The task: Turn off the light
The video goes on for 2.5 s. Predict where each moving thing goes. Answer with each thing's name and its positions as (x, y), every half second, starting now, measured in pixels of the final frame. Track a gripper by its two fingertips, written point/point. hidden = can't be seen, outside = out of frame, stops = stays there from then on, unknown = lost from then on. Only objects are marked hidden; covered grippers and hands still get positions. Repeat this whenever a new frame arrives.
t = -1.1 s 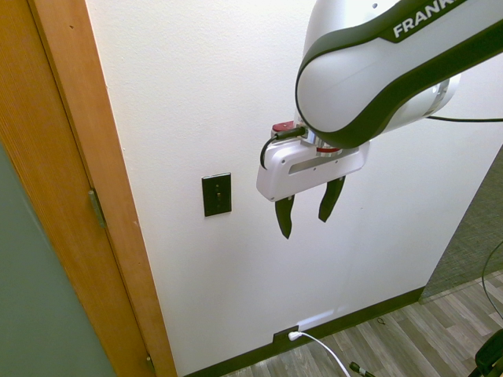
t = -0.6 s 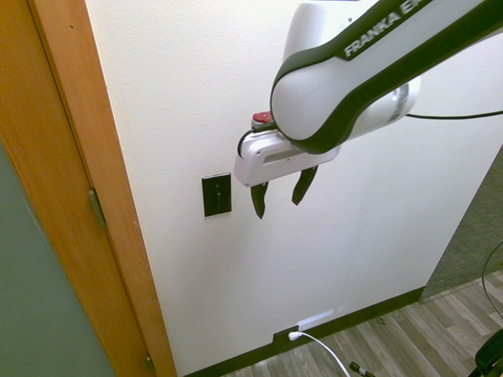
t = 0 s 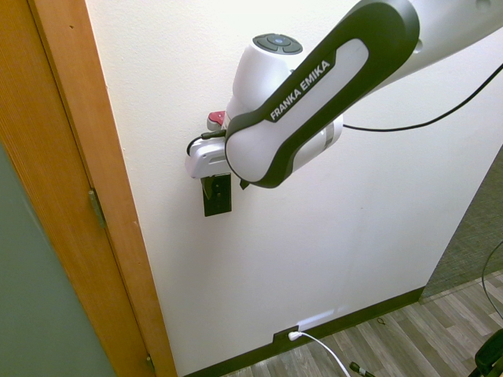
robot gripper: (209, 200)/(243, 189) (212, 196)/(235, 189) (215, 193)/(227, 189) (217, 192)/(221, 190) (216, 194)/(221, 192) (215, 196)/(220, 194)

